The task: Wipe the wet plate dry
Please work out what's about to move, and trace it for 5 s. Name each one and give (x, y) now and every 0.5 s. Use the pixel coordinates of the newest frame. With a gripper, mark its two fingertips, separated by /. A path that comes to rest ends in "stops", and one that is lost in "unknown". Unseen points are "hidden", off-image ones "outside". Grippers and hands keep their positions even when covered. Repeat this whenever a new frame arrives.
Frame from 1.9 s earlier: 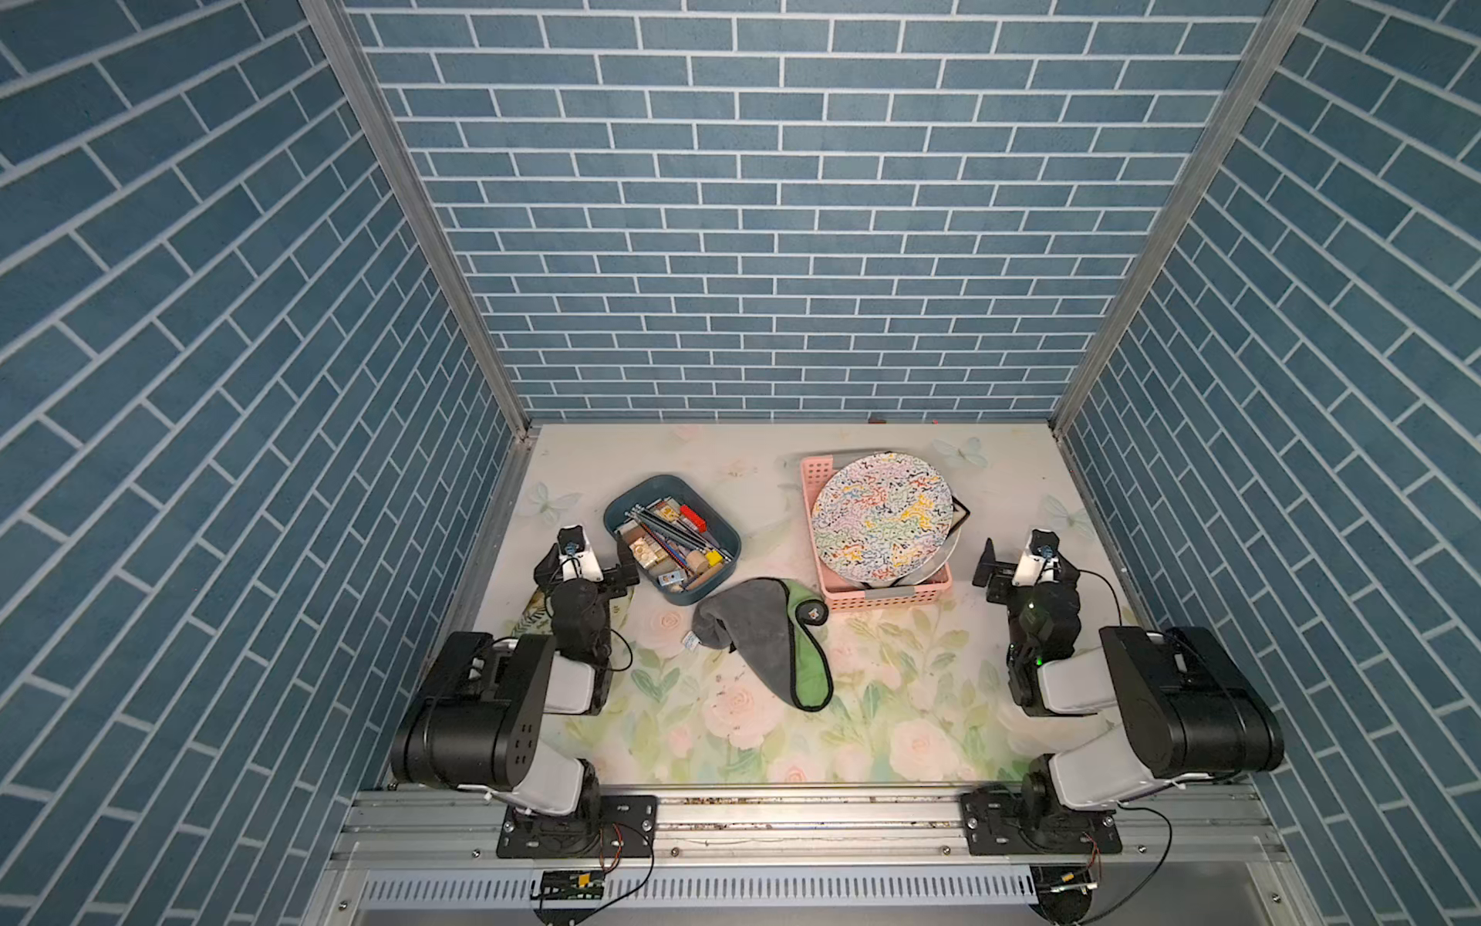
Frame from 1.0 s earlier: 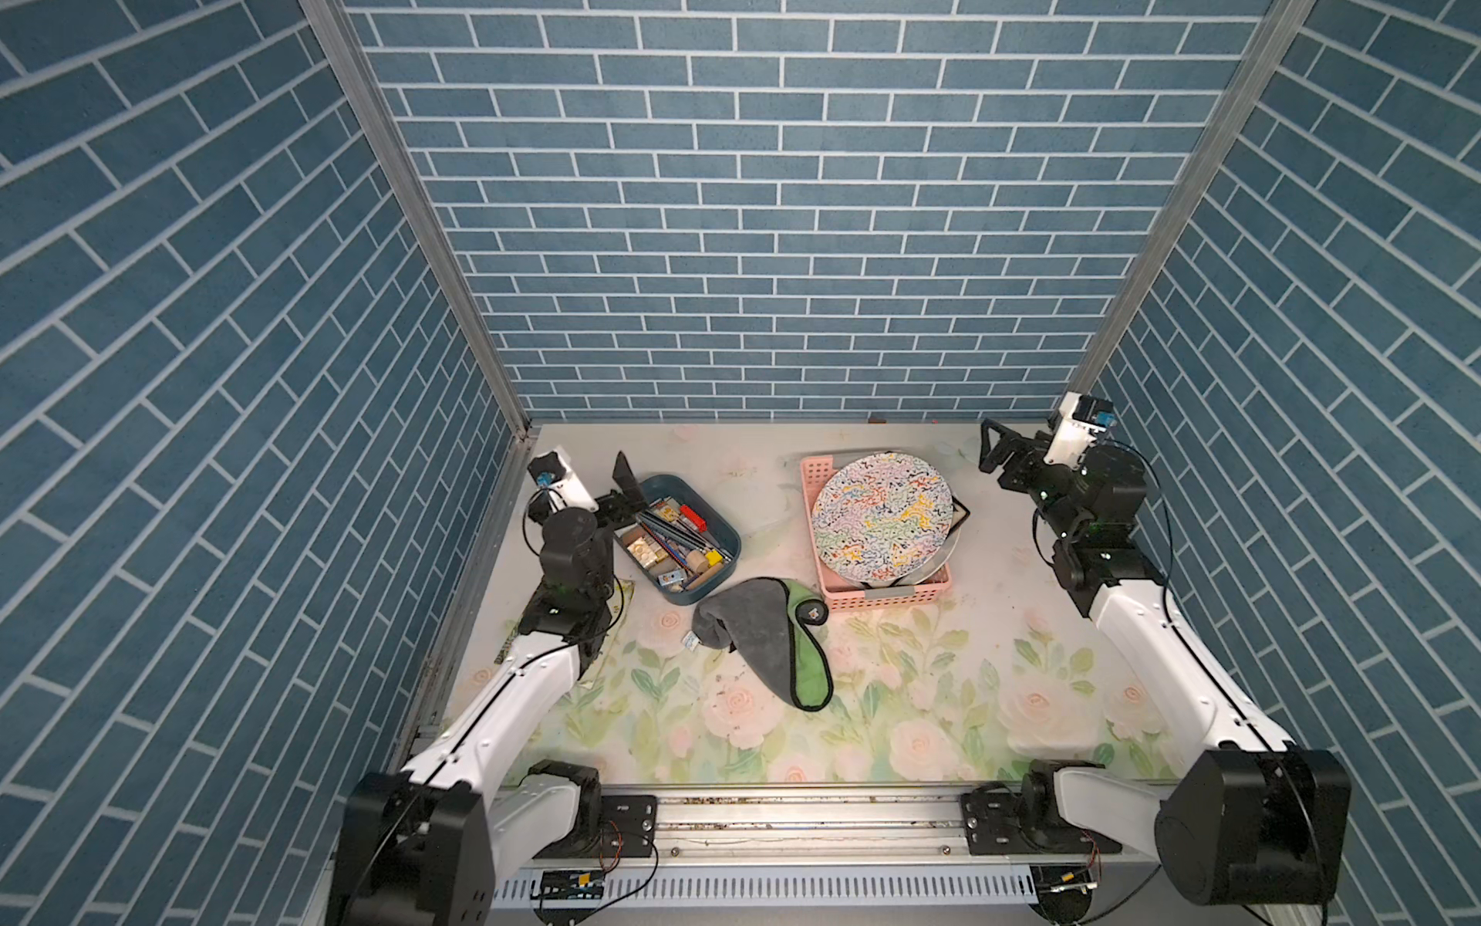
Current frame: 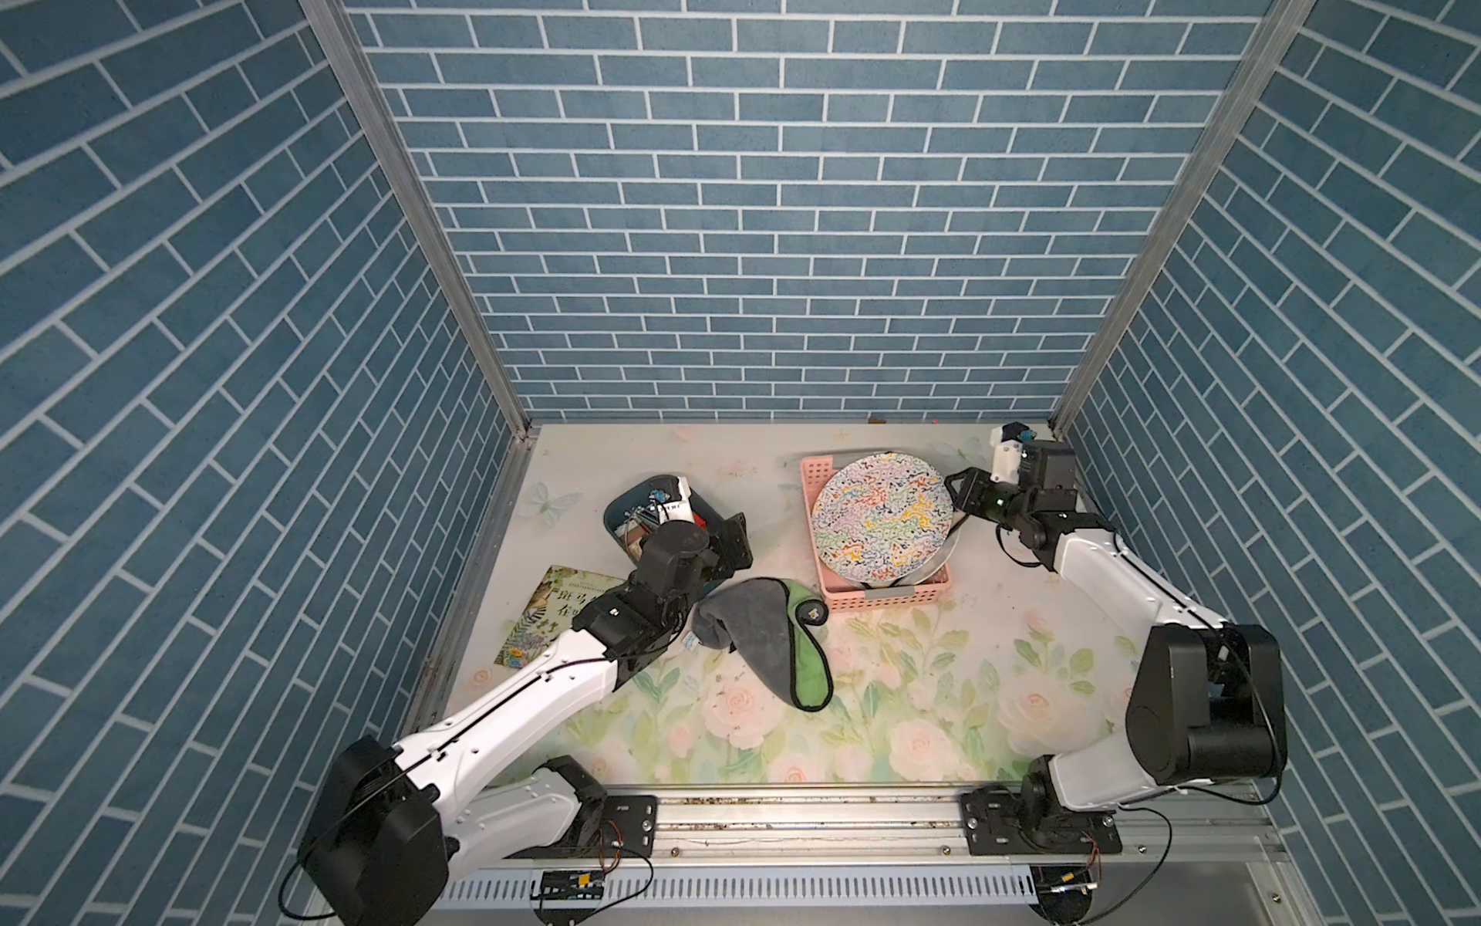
round plate with multicolored squiggles: (882, 519) (882, 519) (879, 512) (904, 475) (896, 486) (869, 487) (838, 483) (808, 479) (787, 489) (812, 483) (826, 465)
gray and green cloth: (771, 634) (771, 634) (771, 634) (784, 642) (776, 595) (764, 559) (754, 528) (743, 498) (784, 481) (838, 499) (862, 513)
left gripper: (703, 521)/(740, 512) (706, 523)/(743, 514) (771, 588)/(787, 588) (803, 600)/(814, 603) (784, 559)/(793, 564) (763, 529)/(772, 534) (745, 504)/(752, 510) (727, 479)/(734, 486) (763, 465)/(770, 475) (818, 477)/(823, 486) (845, 490)/(850, 500)
right gripper: (947, 479)/(960, 493) (928, 495)/(942, 507) (914, 491)/(923, 500) (947, 470)/(956, 481) (940, 480)/(950, 492) (912, 483)/(921, 494) (881, 481)/(890, 492) (849, 479)/(858, 491) (831, 483)/(841, 495) (858, 480)/(867, 491) (876, 468)/(885, 480)

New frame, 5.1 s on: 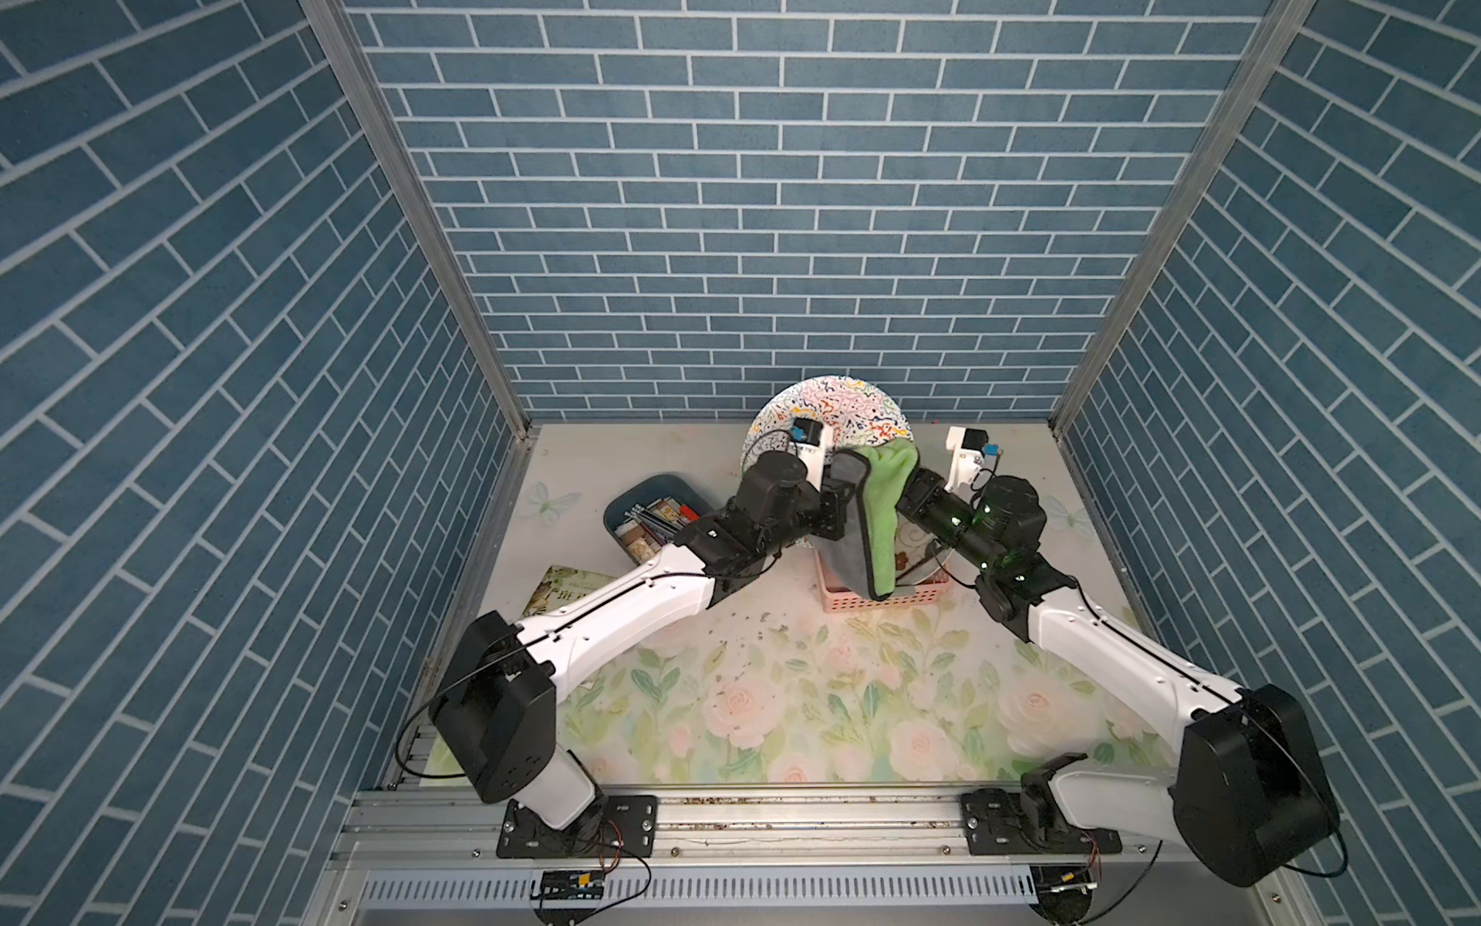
round plate with multicolored squiggles: (828, 461) (824, 458) (815, 459) (914, 337) (888, 309) (848, 336) (843, 366) (863, 334) (859, 343) (843, 380) (824, 404)
gray and green cloth: (865, 516) (789, 475) (818, 443) (748, 386) (832, 405) (841, 357) (803, 309) (852, 382) (824, 407) (761, 396) (827, 449)
left gripper: (849, 493)/(854, 502) (761, 454)/(766, 463) (795, 413)/(800, 421) (719, 363)/(728, 368) (786, 375)/(794, 381) (802, 351)/(809, 358) (780, 329)/(787, 336) (820, 382)/(827, 388) (802, 386)/(810, 392) (765, 370)/(773, 376) (834, 441)/(839, 450)
right gripper: (879, 465)/(889, 477) (865, 465)/(875, 477) (866, 466)/(876, 477) (977, 369)/(989, 381) (956, 340)/(968, 351) (921, 360)/(933, 372) (912, 388)/(923, 400) (932, 363)/(944, 374) (922, 366)/(932, 378) (895, 393)/(904, 404) (875, 410)/(884, 421)

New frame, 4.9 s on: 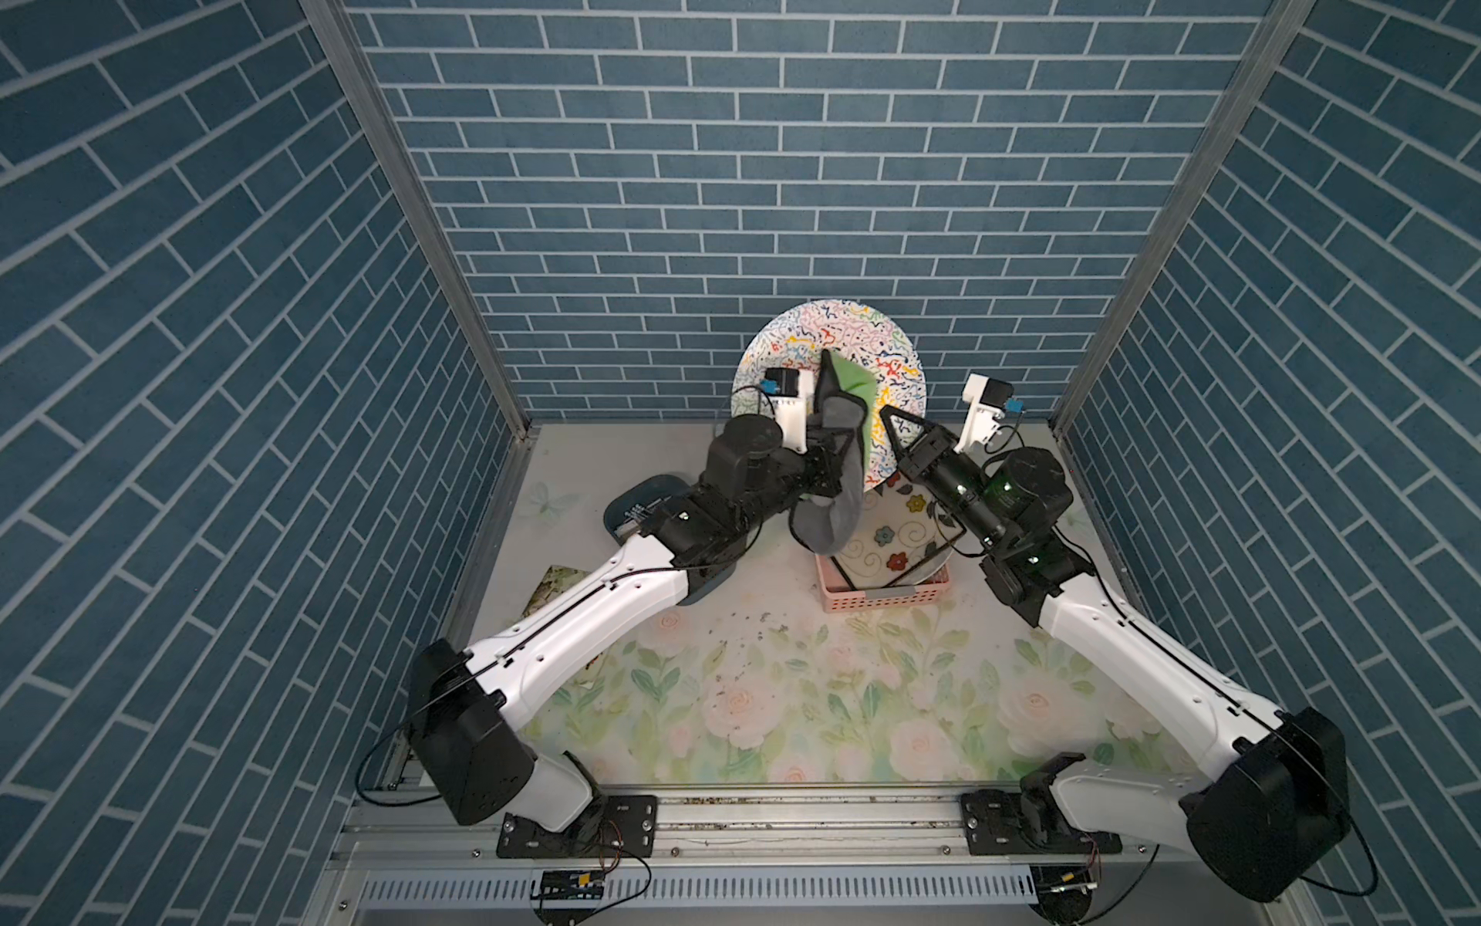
round plate with multicolored squiggles: (828, 400) (805, 417) (805, 432) (819, 431) (889, 367) (910, 344) (896, 353) (879, 349) (836, 331) (822, 380) (834, 387)
gray and green cloth: (833, 451) (801, 438) (780, 423) (764, 407) (768, 384) (768, 359) (758, 353) (778, 359) (836, 381) (808, 290) (788, 327)
left gripper: (842, 444)/(847, 454) (803, 426)/(808, 435) (784, 408)/(788, 417) (765, 387)/(770, 396) (748, 356)/(756, 364) (742, 326)/(751, 333) (737, 319)/(746, 326) (755, 330)/(764, 337) (800, 370)/(807, 377) (775, 299)/(782, 306) (764, 327)/(772, 333)
right gripper: (882, 407)/(891, 419) (849, 419)/(859, 431) (854, 432)/(864, 443) (874, 433)/(884, 445) (951, 390)/(962, 401) (972, 374)/(983, 386) (958, 381)/(970, 392) (950, 374)/(962, 385) (914, 351)/(926, 362) (895, 396)/(907, 408) (904, 408)/(915, 419)

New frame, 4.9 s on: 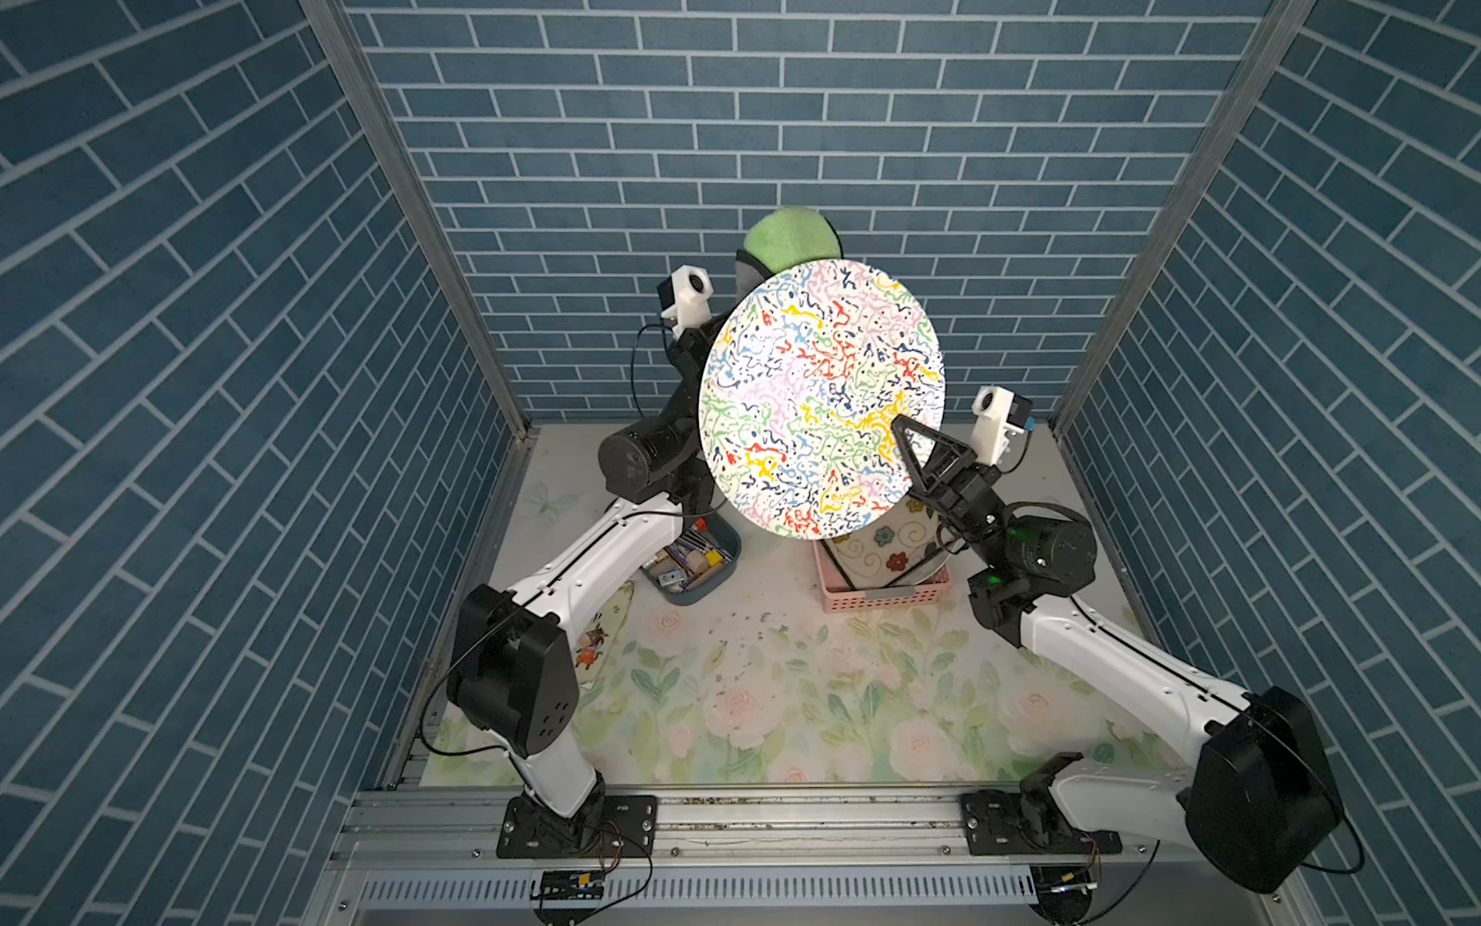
round plate with multicolored squiggles: (822, 398) (881, 342) (853, 375) (832, 412) (822, 451) (784, 573) (758, 697) (755, 677) stops
gray and green cloth: (789, 310) (783, 391) (783, 419) (771, 429) (712, 432) (663, 426) (667, 432) (673, 444) (676, 451) (742, 492) (772, 536)
left gripper: (764, 317)/(771, 324) (767, 363)/(776, 370) (778, 390)/(784, 399) (766, 407)/(771, 416) (706, 405)/(712, 413) (659, 396)/(666, 403) (665, 402)/(672, 409) (669, 413)/(676, 420) (671, 419)/(678, 426) (738, 458)/(743, 467) (771, 499)/(777, 507)
right gripper: (893, 417)/(905, 428) (944, 372)/(956, 384) (907, 393)/(917, 405) (879, 419)/(888, 431) (874, 453)/(883, 464) (835, 554)/(845, 563) (796, 657)/(808, 664) (796, 647)/(806, 655) (801, 640)/(811, 656) (905, 511)/(920, 532) (915, 494)/(930, 509)

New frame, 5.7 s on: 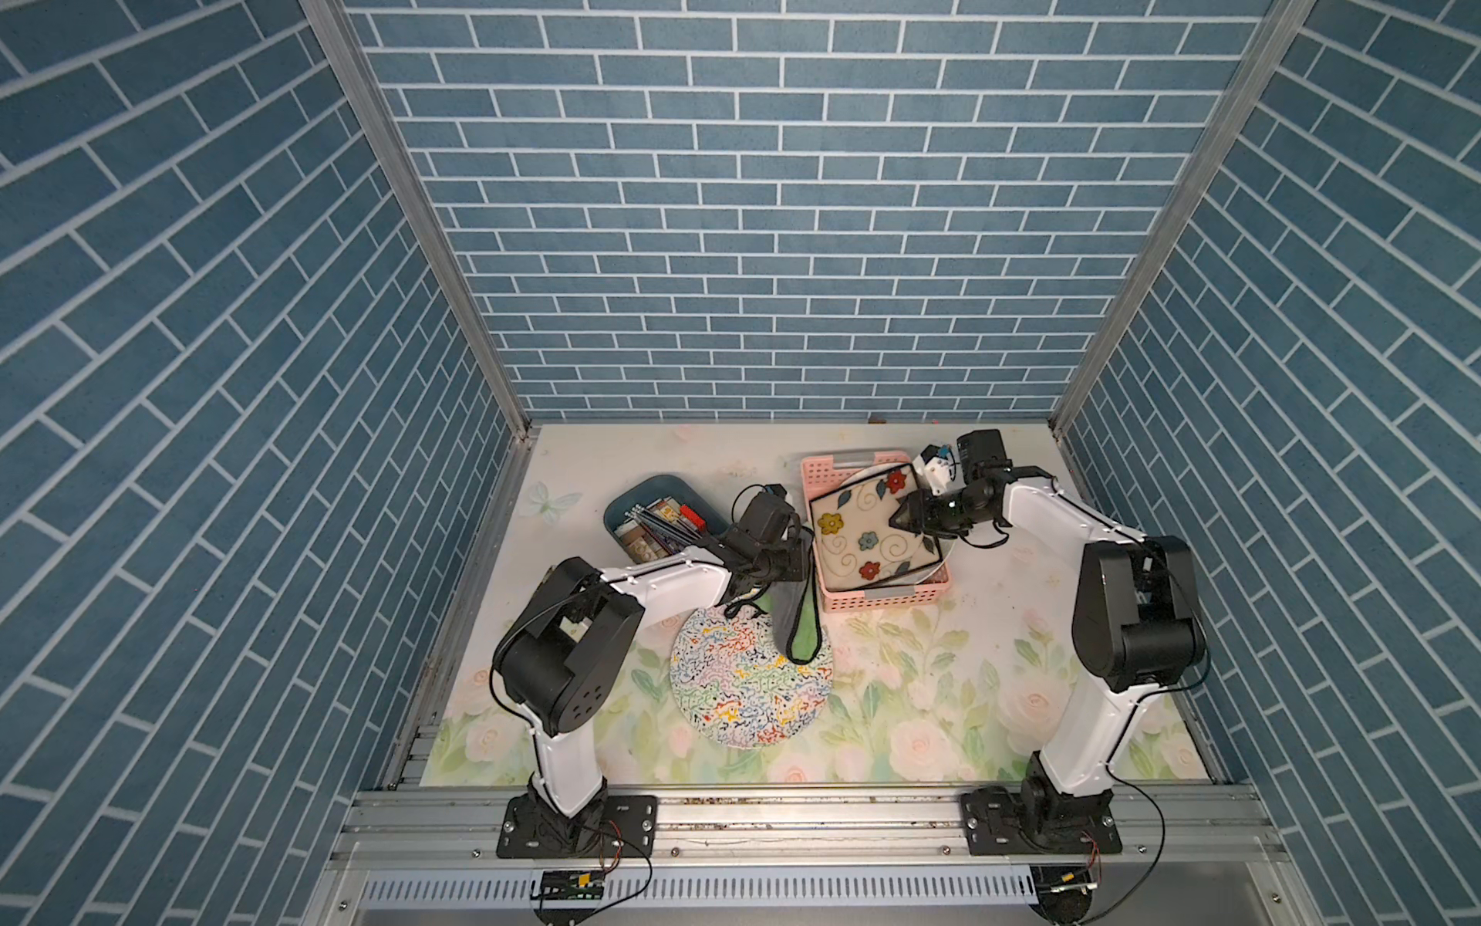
gray and green cloth: (794, 595) (789, 569) (819, 470) (891, 493) (898, 478) (885, 458) (873, 438) (879, 437) (849, 438) (807, 439) (800, 364)
square cream plate with flowers: (875, 528) (870, 526) (889, 451) (888, 446) (892, 428) (875, 441) (857, 453) (845, 464) (854, 458) (945, 378) (930, 348)
left gripper: (801, 553)/(808, 560) (801, 530)/(808, 537) (822, 456)/(826, 465) (897, 486)/(902, 495) (901, 470)/(905, 479) (891, 445)/(896, 454) (881, 420)/(887, 429) (890, 414)/(897, 424) (857, 419)/(864, 428) (791, 404)/(798, 412) (785, 326)/(794, 333)
right gripper: (889, 519)/(903, 526) (891, 526)/(903, 532) (903, 470)/(914, 479) (912, 473)/(921, 482) (919, 457)/(929, 469) (900, 464)/(910, 476) (881, 471)/(891, 482) (876, 482)/(886, 492) (881, 475)/(890, 486) (965, 413)/(974, 425) (947, 396)/(958, 408)

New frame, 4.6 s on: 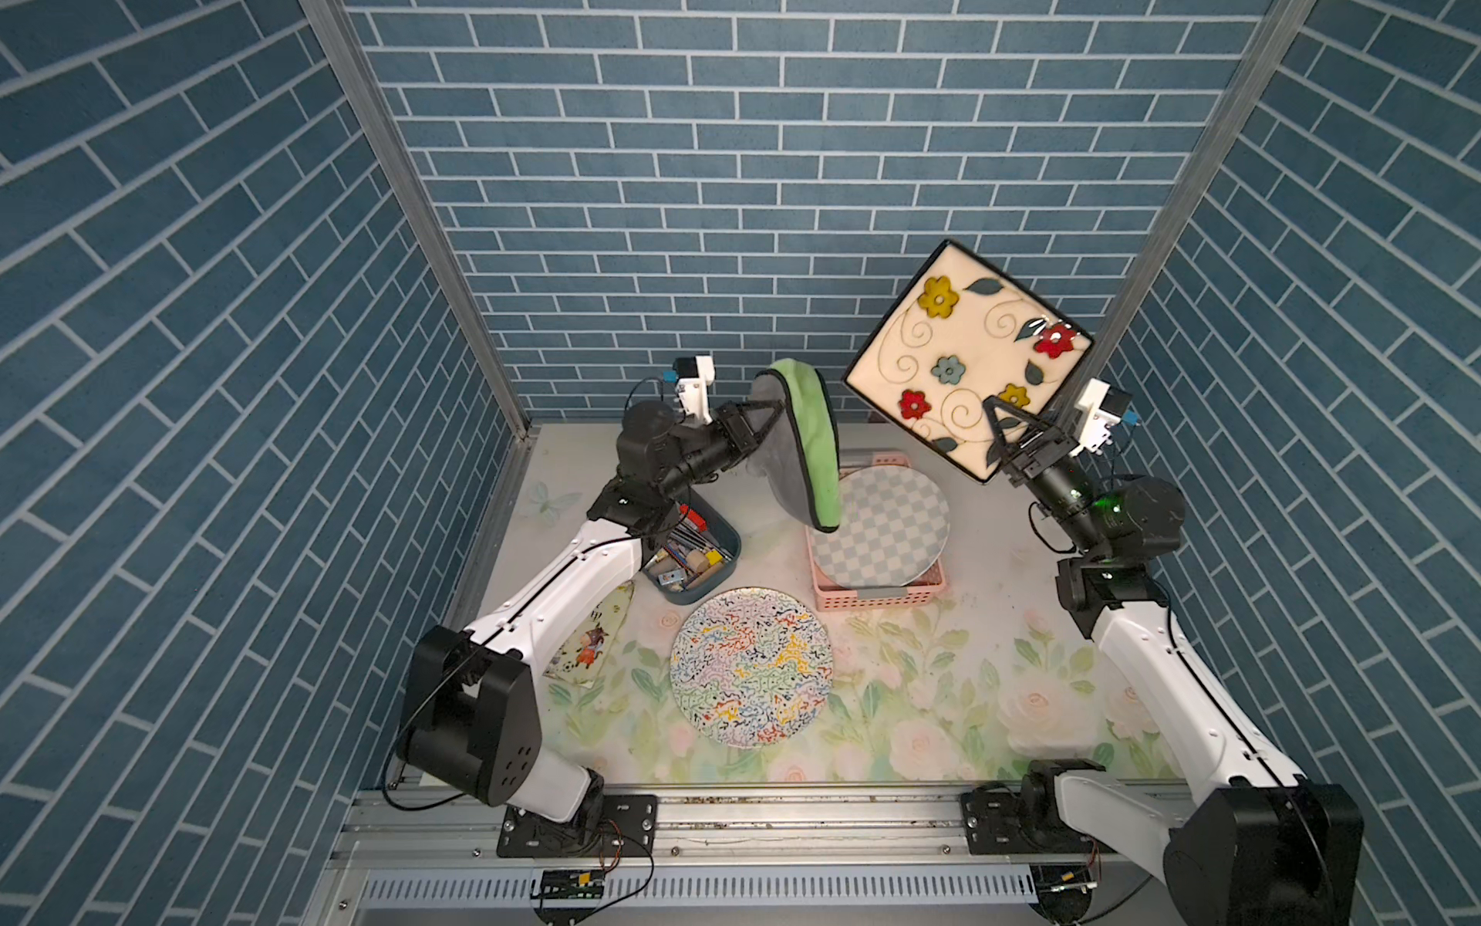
gray and green cloth: (798, 440) (801, 345) (778, 360) (817, 348) (854, 377) hidden hidden hidden hidden (813, 452) (831, 454)
square cream plate with flowers: (967, 359) (921, 345) (906, 343) (883, 343) (890, 310) (846, 345) (828, 343) (818, 380) (807, 417) (826, 427) (805, 444)
left gripper: (778, 400)/(784, 407) (787, 308)/(796, 315) (753, 317)/(763, 324) (802, 325)/(811, 332) (832, 376)/(839, 383) (799, 370)/(806, 377) (759, 354)/(766, 361) (776, 370)/(783, 378) (793, 386)/(800, 395) (821, 424)/(826, 434) (847, 433)/(852, 442)
right gripper: (986, 398)/(995, 410) (937, 396)/(949, 407) (932, 393)/(944, 405) (917, 392)/(929, 403) (922, 360)/(934, 372) (879, 394)/(890, 406) (863, 396)/(875, 407) (850, 420)/(860, 432) (836, 444)/(846, 456) (843, 447)/(853, 458) (833, 461)/(842, 472)

